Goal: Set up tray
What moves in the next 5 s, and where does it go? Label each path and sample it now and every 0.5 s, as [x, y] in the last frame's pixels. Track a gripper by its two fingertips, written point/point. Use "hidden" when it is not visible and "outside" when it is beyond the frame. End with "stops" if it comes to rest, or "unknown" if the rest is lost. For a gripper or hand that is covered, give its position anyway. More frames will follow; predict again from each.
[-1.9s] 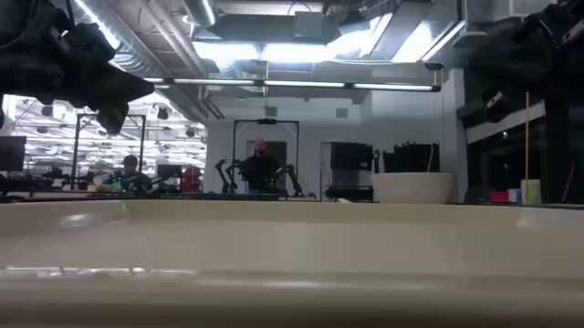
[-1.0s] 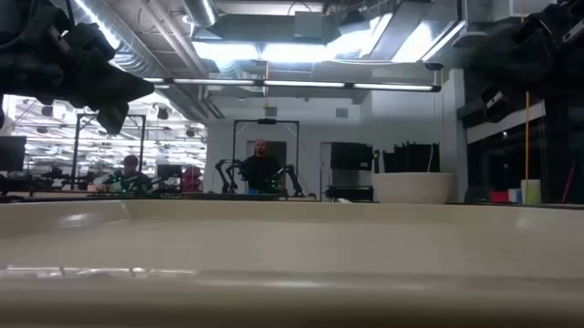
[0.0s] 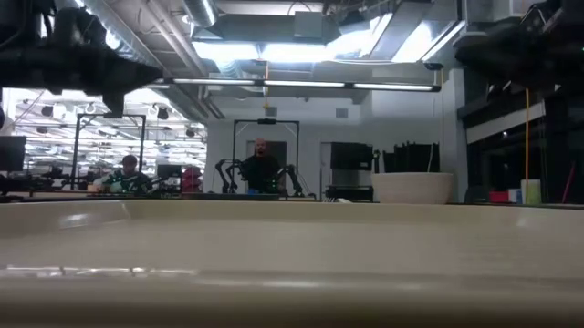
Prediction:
robot's left gripper: [166, 80]/[166, 80] [155, 47]/[155, 47] outside outside outside [24, 43]/outside outside outside outside outside outside
robot's right gripper: [458, 55]/[457, 58] [467, 26]/[466, 29] outside outside outside outside outside/[420, 1] [414, 6]/[414, 8] [406, 16]/[406, 18] [396, 13]/[395, 15] [396, 13]/[395, 15]

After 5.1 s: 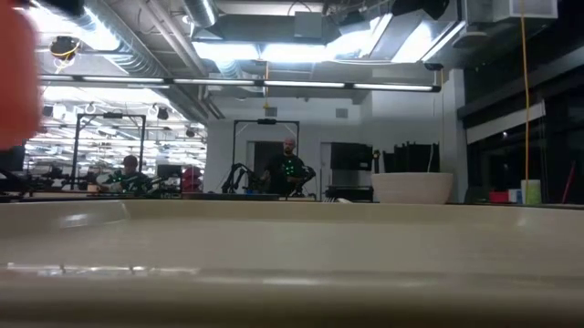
orange mug: [4, 78] [62, 113] [120, 147] [175, 174] stops
robot's left gripper: outside [127, 97]/[127, 97] [176, 141]/[176, 141] [193, 155]/[193, 155] [190, 156]/[190, 156] [186, 152]/[184, 149] [238, 104]/[235, 104] [238, 167]/[234, 167] [255, 186]/[253, 187] [243, 203]/[242, 206] [231, 205]/[231, 206]

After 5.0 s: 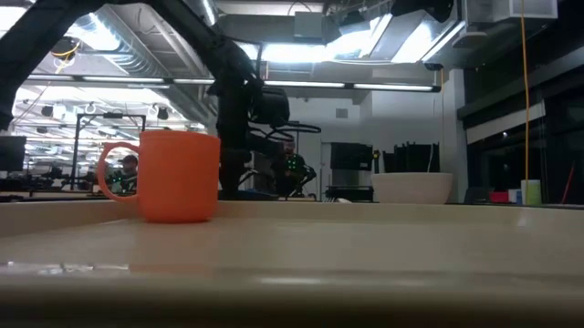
dark plate: [230, 195] [242, 121] [215, 98] [189, 75] [164, 96] [132, 159] [114, 217] stops
robot's left gripper: [231, 205]/[231, 206] [240, 109]/[240, 109] outside outside outside outside outside [198, 19]/[158, 6] outside outside outside
robot's right gripper: [395, 13]/[395, 16] [399, 18]/[399, 21] [414, 33]/[414, 35] [414, 32]/[414, 34] [414, 32]/[413, 34] [414, 32]/[414, 34] [416, 31]/[416, 34] [419, 67]/[420, 69] [402, 137]/[408, 137] [387, 181]/[398, 181] [387, 186]/[392, 186]

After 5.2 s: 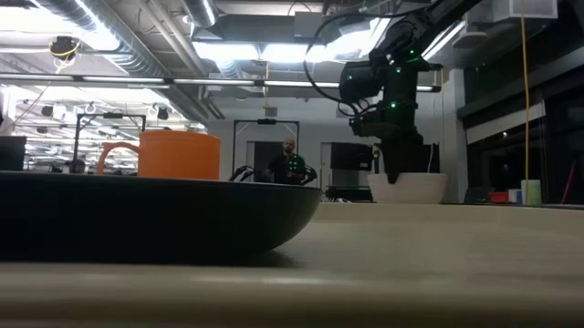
white ribbed bowl: [408, 190] [410, 168] hidden hidden hidden [236, 24] [232, 61] [269, 44] [285, 12] [278, 3] [276, 2]
robot's right gripper: [391, 186]/[392, 186] [398, 160]/[399, 160] [414, 27]/[414, 28] outside outside outside outside outside outside outside outside

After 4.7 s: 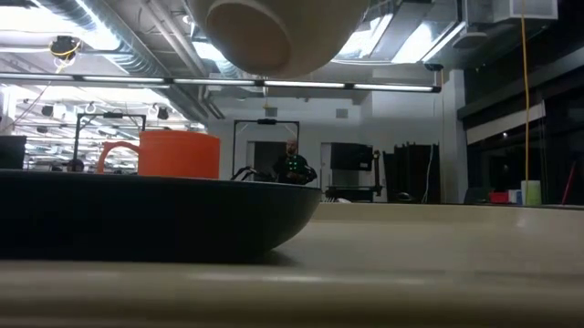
white ribbed bowl: [276, 3] [276, 1] [255, 0] [230, 5] [161, 9] [119, 73] [108, 114] [96, 118] stops
robot's right gripper: outside outside outside outside outside outside outside outside outside [343, 100]/[360, 105] [408, 116]/[426, 116]

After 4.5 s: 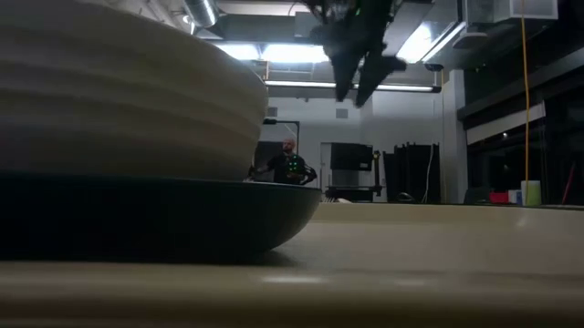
green napkin: hidden hidden hidden hidden hidden hidden hidden hidden [555, 111] [503, 95] [439, 98]
robot's right gripper: [343, 100]/[360, 105] [408, 116]/[426, 116] [570, 91]/outside outside outside outside outside outside outside [498, 32]/[499, 33] [415, 45]/[415, 46]

